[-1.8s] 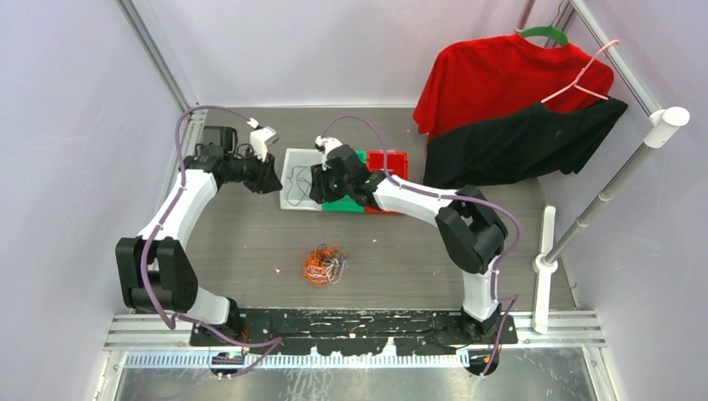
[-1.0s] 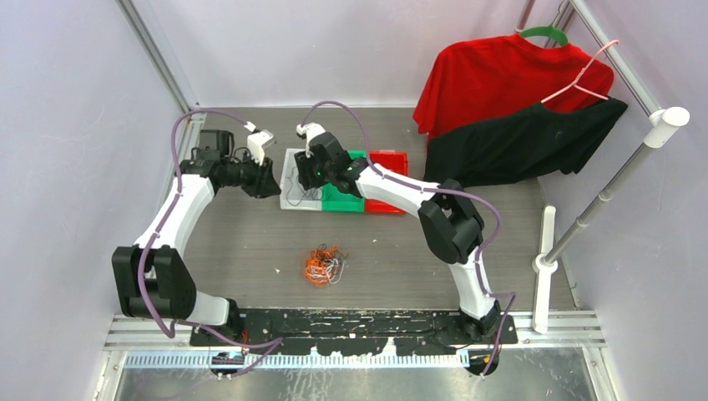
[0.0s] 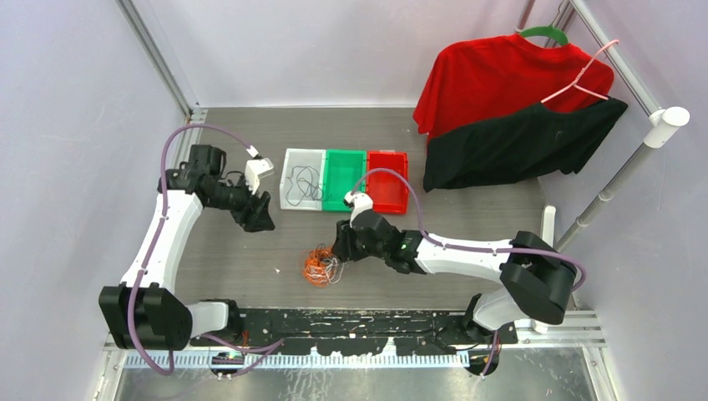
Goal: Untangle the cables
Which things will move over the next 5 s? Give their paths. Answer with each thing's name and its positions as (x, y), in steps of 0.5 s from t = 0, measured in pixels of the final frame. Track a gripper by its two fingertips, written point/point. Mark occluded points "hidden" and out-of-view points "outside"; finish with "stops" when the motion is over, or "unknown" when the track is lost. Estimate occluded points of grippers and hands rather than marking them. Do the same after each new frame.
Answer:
black cable: (324, 261) (324, 261) (324, 261) (332, 252) (324, 244) (315, 237) (317, 238) (311, 238) (312, 233) (306, 218) (301, 215)
orange cable: (321, 266) (321, 266) (321, 266) (328, 258) (319, 252) (311, 247) (315, 250) (310, 249) (312, 249) (304, 240) (306, 261)
tangle of orange, white and black cables: (323, 266) (323, 267) (323, 267) (333, 260) (324, 253) (316, 247) (319, 249) (314, 250) (315, 252) (310, 244) (309, 265)
robot's left gripper: (266, 213)/(275, 226) (270, 216)/(277, 228) (270, 216)/(277, 228) (275, 209)/(281, 224) (297, 220)/(302, 237) (303, 217)/(306, 226) (306, 221)/(306, 222) (305, 218)/(305, 218) (303, 200)/(304, 201) (300, 189)/(300, 190) (290, 160)/(290, 161)
robot's right gripper: (333, 249)/(344, 245) (329, 250)/(341, 242) (334, 256)/(337, 253) (328, 232)/(328, 232) (302, 199)/(302, 199) (294, 206)/(294, 206) (291, 205)/(291, 205) (314, 221)/(326, 212) (308, 232)/(323, 220) (295, 225)/(308, 215) (308, 246)/(321, 238)

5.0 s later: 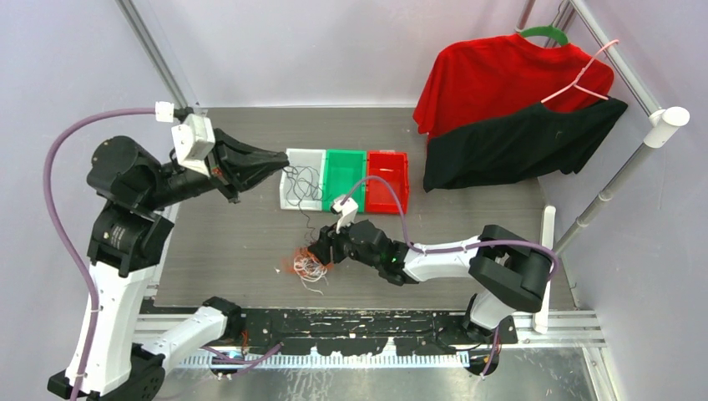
black cable: (301, 215) (284, 185) (270, 173) (278, 196) (285, 181) (282, 177) (279, 174) (229, 106) (233, 102) (279, 138) (303, 152)
orange cable: (306, 264) (302, 243) (303, 243) (298, 271) (306, 244) (302, 243) (298, 244) (304, 247) (310, 247) (315, 248) (316, 249)
tangle of orange, white and black cables: (309, 267) (303, 248) (303, 248) (299, 270) (310, 244) (307, 244) (303, 246) (309, 249) (313, 250) stops
robot's left gripper: (289, 157)/(289, 158) (271, 103)/(271, 105) (235, 64)/(236, 66) (267, 97)/(268, 98) (269, 98)/(270, 100) (268, 97)/(269, 98) (265, 89)/(265, 90) (240, 35)/(241, 37) outside (272, 92)/(273, 93) (284, 78)/(285, 79)
robot's right gripper: (309, 247)/(322, 238) (314, 254)/(328, 245) (327, 260)/(343, 249) (310, 237)/(327, 212) (284, 227)/(301, 206) (289, 216)/(306, 201) (284, 223)/(294, 214) (298, 241)/(306, 234) (314, 250)/(326, 242) (312, 224)/(330, 212) (316, 233)/(333, 221)

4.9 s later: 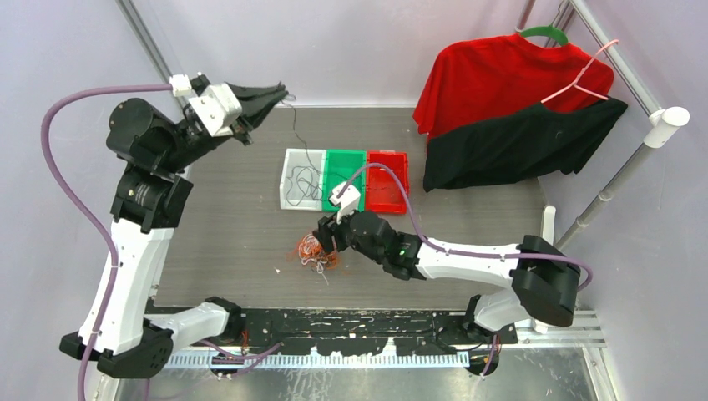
black cable: (306, 155) (272, 124) (306, 147) (304, 159) (302, 172) (298, 178) (301, 182) stops
robot's left gripper: (286, 86)/(287, 88) (261, 27)/(263, 28) (280, 60)/(281, 61) (285, 55)/(286, 56) (297, 121)/(298, 122) (306, 134)/(306, 135) (316, 155)/(316, 156) (314, 156)/(314, 156) (307, 158)/(319, 170) (301, 146)/(314, 158) (278, 196)/(287, 206)
robot's right gripper: (314, 231)/(331, 218) (336, 253)/(353, 242) (341, 240)/(359, 230) (354, 238)/(372, 229) (360, 234)/(379, 225) (363, 234)/(382, 225) (361, 228)/(381, 220) (367, 220)/(386, 214) (366, 219)/(385, 213) (364, 221)/(383, 214) (359, 227)/(378, 219)

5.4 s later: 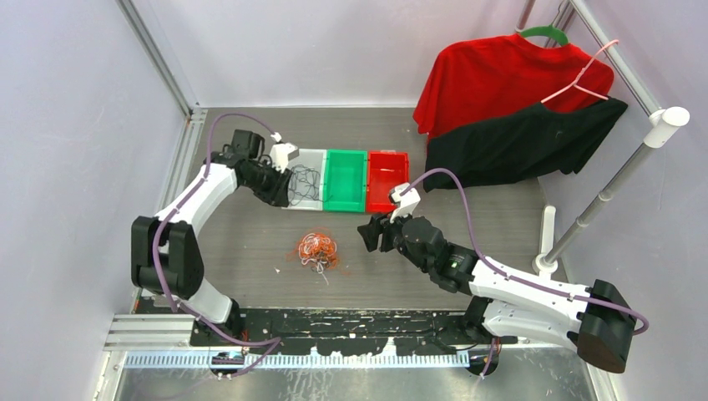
orange cable: (316, 249) (316, 249) (316, 249) (316, 249) (316, 249) (316, 249) (312, 248) (307, 246) (301, 244) stops
tangle of orange, white and black cables: (317, 250) (317, 250) (317, 250) (317, 250) (317, 250) (317, 250) (314, 250) (309, 250) (303, 250) stops
robot's left gripper: (282, 200)/(288, 204) (291, 190)/(295, 192) (295, 185)/(300, 188) (277, 170)/(300, 186) (268, 200)/(288, 220) (266, 204)/(286, 225) (268, 205)/(287, 226) (278, 215)/(291, 238) (290, 213)/(299, 241) (298, 216)/(299, 218) (300, 214)/(300, 215)
robot's right gripper: (359, 227)/(377, 220) (359, 227)/(378, 219) (358, 228)/(378, 219) (339, 243)/(357, 230) (325, 239)/(339, 223) (318, 240)/(326, 227) (316, 226)/(316, 226) (310, 217)/(310, 217) (298, 211)/(298, 211) (293, 217)/(293, 217) (316, 206)/(324, 195)

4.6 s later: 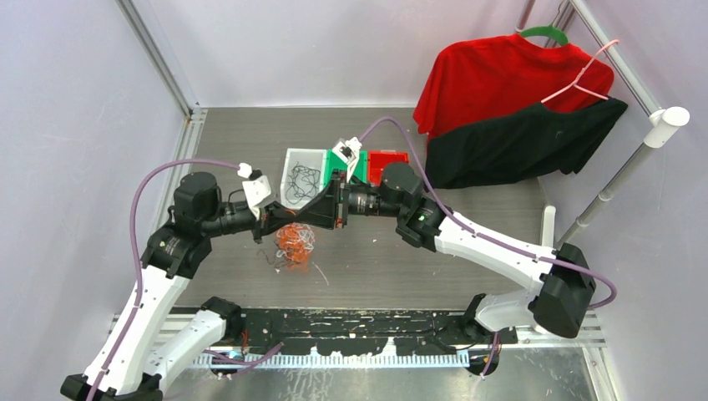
orange cable: (293, 238) (300, 241) (295, 243) (286, 236) (289, 227) (294, 223) (303, 228) (311, 234) (328, 244) (311, 221) (311, 203)
tangle of orange, white and black cables: (294, 246) (302, 251) (298, 253) (292, 251) (294, 254) (298, 257) (304, 260) (309, 262) stops
robot's left gripper: (298, 215)/(299, 216) (301, 215)/(301, 216) (302, 215)/(302, 216) (303, 209)/(303, 210) (300, 191)/(300, 192) (302, 156)/(302, 157) (299, 188)/(299, 189) (299, 201)/(300, 204) (290, 224)/(301, 256) (305, 240)/(311, 271) (314, 248)/(314, 249)
robot's right gripper: (294, 218)/(296, 215) (320, 199)/(330, 187) (293, 231)/(304, 217) (277, 233)/(289, 218) (293, 242)/(308, 229) (290, 228)/(305, 215) (294, 221)/(305, 212) (307, 217)/(307, 217) (323, 204)/(323, 204) (320, 163)/(320, 163) (322, 156)/(322, 156)

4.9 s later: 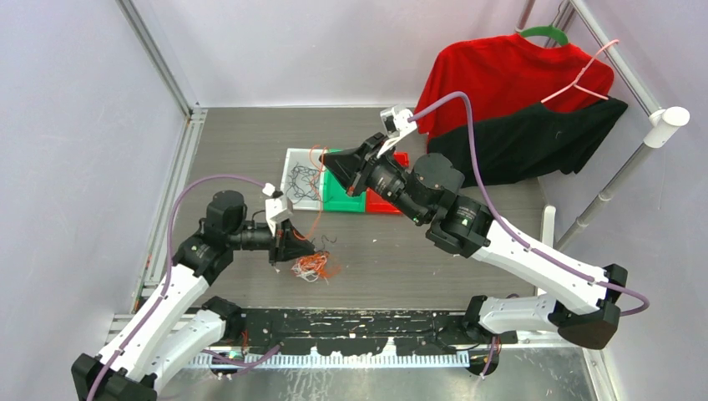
orange cable: (313, 202) (293, 212) (282, 204) (272, 192) (324, 171) (344, 162) (353, 158) (345, 178) (346, 183) stops
robot's left gripper: (315, 248)/(315, 251) (305, 204)/(305, 205) (301, 169)/(301, 170) (298, 160)/(298, 161) (330, 156)/(330, 157) (352, 143)/(352, 143) (368, 136)/(368, 137) (346, 174)/(347, 174) (333, 159)/(348, 176) (327, 171)/(342, 192) (310, 190)/(319, 210)
robot's right gripper: (321, 156)/(321, 156) (318, 204)/(335, 189) (310, 234)/(325, 210) (301, 232)/(318, 212) (358, 216)/(380, 206) (392, 204)/(413, 201) (395, 200)/(414, 198) (400, 197)/(418, 196) (398, 200)/(416, 199) (378, 197)/(399, 194) (348, 200)/(369, 196)

